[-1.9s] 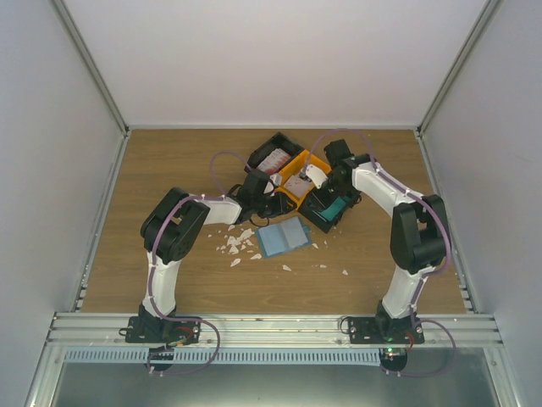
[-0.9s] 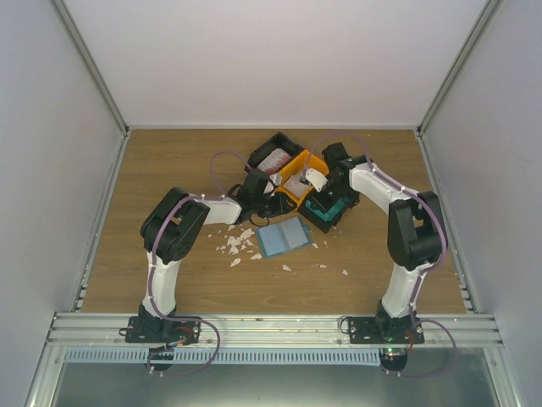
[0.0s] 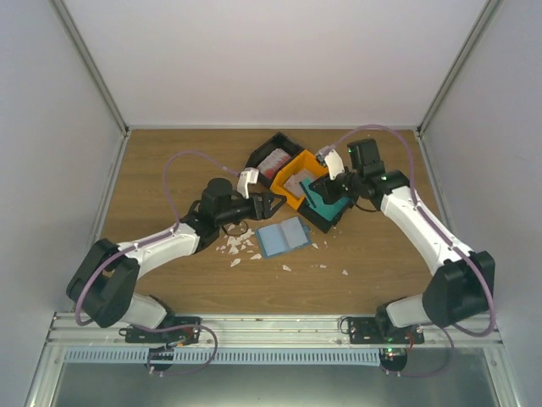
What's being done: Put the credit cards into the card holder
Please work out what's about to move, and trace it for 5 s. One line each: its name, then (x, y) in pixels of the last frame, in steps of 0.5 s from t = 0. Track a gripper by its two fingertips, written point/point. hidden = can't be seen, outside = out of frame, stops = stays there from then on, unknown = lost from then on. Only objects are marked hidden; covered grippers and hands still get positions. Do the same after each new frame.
teal credit card: (316, 192) (289, 216) (285, 217) (278, 220) (274, 231) (276, 232) (276, 234) (276, 238) (280, 236) (284, 234) (286, 233)
robot's left gripper: (273, 198)/(286, 199) (273, 212)/(281, 215) (278, 216)/(280, 217) (274, 217)/(275, 218) (269, 236)/(269, 236) (272, 233)/(272, 233) (273, 231)/(274, 231) (271, 240)/(272, 239) (275, 238)/(276, 238) (278, 237)/(278, 237) (280, 237)/(281, 236)
robot's right gripper: (310, 187)/(310, 187) (292, 209)/(292, 209) (290, 210)/(290, 210) (289, 207)/(295, 204) (295, 235)/(307, 231) (300, 235)/(309, 232) (297, 236)/(305, 235) (296, 237)/(303, 237) (295, 238)/(304, 237) (294, 236)/(311, 234) (287, 236)/(304, 234)

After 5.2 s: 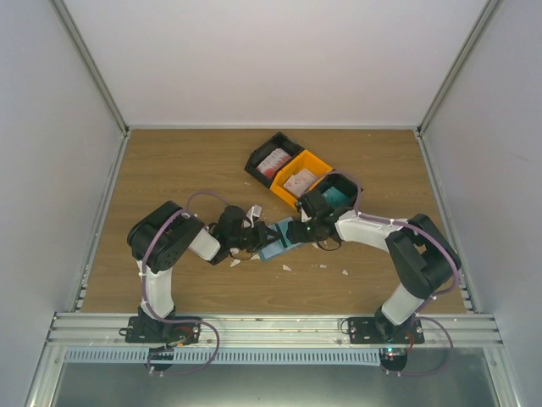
blue card holder: (279, 239) (278, 242) (276, 245) (269, 246) (265, 249) stops
teal credit card: (287, 233) (287, 237) (285, 240) (279, 241) (275, 243) stops
teal credit card: (333, 198) (334, 200) (334, 200) (332, 201) (329, 204) (328, 206) (328, 206) (326, 208) stops
robot's left gripper: (280, 236)/(280, 236) (281, 240)/(283, 239) (279, 244)/(284, 241) (266, 247)/(280, 243) (255, 250)/(271, 241) (266, 235)/(278, 231) (281, 220)/(291, 216) (291, 220)/(301, 216) (298, 221)/(306, 218) stops
robot's right gripper: (287, 236)/(303, 234) (284, 235)/(301, 236) (286, 239)/(302, 240) (287, 212)/(304, 210) (299, 201)/(316, 199) (318, 195)/(331, 192) (318, 207)/(329, 202) (316, 212)/(327, 207) (315, 213)/(322, 210) (312, 213)/(319, 209) (309, 216)/(315, 213)

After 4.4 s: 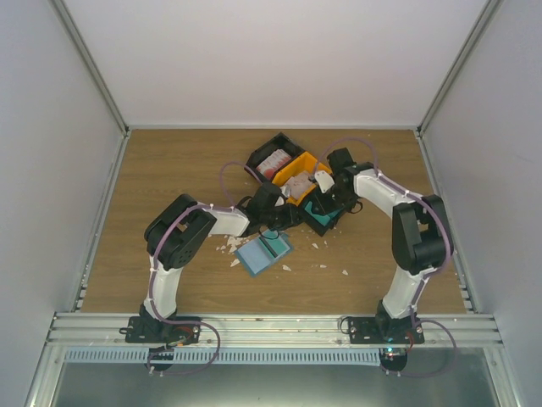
robot's right gripper: (313, 212)/(320, 209) (309, 216)/(315, 213) (306, 218)/(314, 215) (306, 218)/(316, 213) (305, 221)/(313, 217) (305, 220)/(313, 216) (306, 218)/(311, 215) (306, 218)/(314, 214) (310, 217)/(311, 216) (309, 216)/(321, 210) (311, 212)/(321, 207)

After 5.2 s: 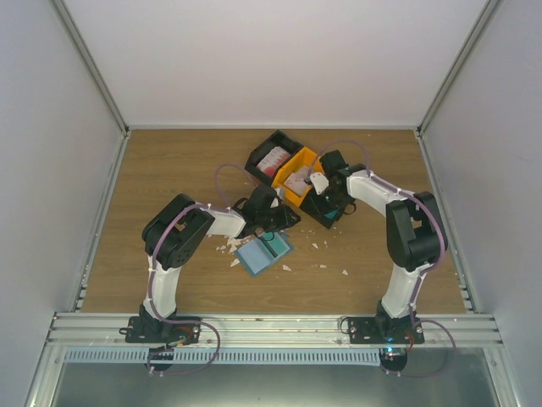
robot's right gripper: (310, 213)/(318, 209) (307, 211)/(313, 208) (318, 204)/(329, 200) (314, 210)/(327, 203) (314, 209)/(321, 206) (314, 206)/(319, 203) (309, 214)/(314, 212) (306, 217)/(314, 212) (306, 217)/(314, 213) (307, 215)/(314, 211) (307, 213)/(312, 210)

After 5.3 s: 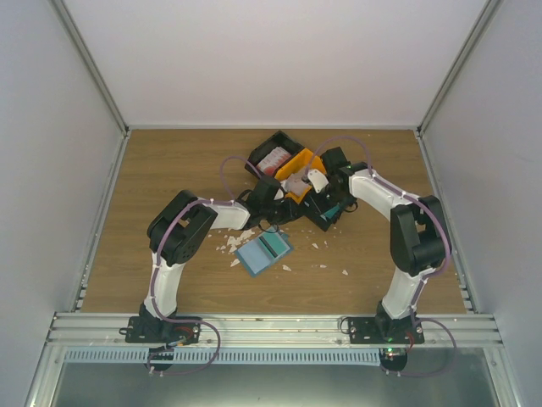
teal credit card: (325, 206) (329, 200) (338, 186) (337, 181) (336, 182) (334, 184) (331, 186) (326, 184) (315, 174) (302, 179) (288, 194)
teal credit card: hidden hidden hidden hidden hidden (335, 183) (332, 185) (332, 182) (339, 170) (338, 175) (331, 190)
robot's left gripper: (299, 214)/(304, 212) (296, 214)/(303, 212) (304, 204)/(316, 201) (321, 197)/(331, 194) (327, 195)/(332, 193) (327, 194)/(328, 194) (322, 196)/(322, 195) (320, 194)/(320, 193) (309, 181)/(309, 181) (297, 188)/(298, 188) (281, 208)/(281, 208)
robot's right gripper: (311, 209)/(312, 208) (324, 196)/(324, 196) (342, 179)/(342, 179) (342, 176)/(342, 176) (339, 177)/(339, 177) (342, 178)/(342, 178) (339, 180)/(339, 180) (339, 179)/(339, 179) (347, 168)/(347, 168) (334, 178)/(334, 178) (330, 189)/(330, 189)

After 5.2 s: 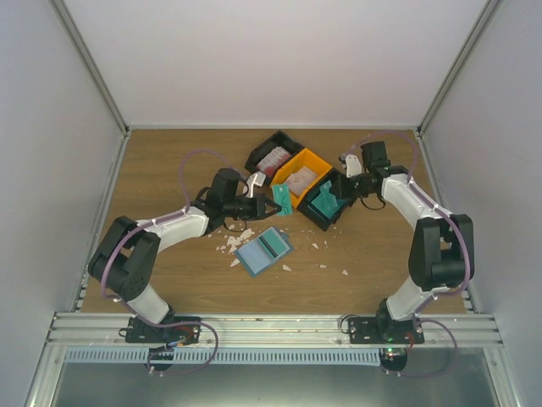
blue card holder: (263, 251) (263, 251) (263, 251) (263, 251) (263, 251) (263, 251) (263, 251) (263, 251) (263, 251) (268, 250) (276, 248)
teal credit card: (274, 243) (274, 243) (274, 243) (274, 243) (274, 243) (274, 243) (274, 243) (274, 243) (274, 243) (279, 243) (287, 242)
teal credit card: (282, 199) (281, 200) (281, 200) (282, 209) (283, 218) (283, 222) (282, 224) (276, 232) (273, 237) (275, 238) (277, 240)
teal credit card: (329, 196) (328, 202) (324, 206) (324, 206) (324, 206) hidden hidden hidden (334, 197) stops
robot's left gripper: (280, 209)/(280, 209) (278, 210)/(279, 210) (279, 210)/(279, 210) (280, 224)/(280, 224) (277, 228)/(277, 227) (276, 229)/(278, 224) (236, 227)/(250, 220) (230, 252)/(241, 247) (229, 260)/(241, 253) (229, 260)/(240, 253) (246, 247)/(254, 244)
robot's right gripper: (331, 191)/(331, 191) (329, 197)/(331, 197) (328, 176)/(342, 176) (294, 203)/(299, 206) (283, 215)/(285, 217) (285, 217)/(285, 217) (285, 213)/(285, 213) (277, 234)/(277, 234) (273, 236)/(273, 236) (280, 237)/(280, 237) (278, 239)/(278, 239)

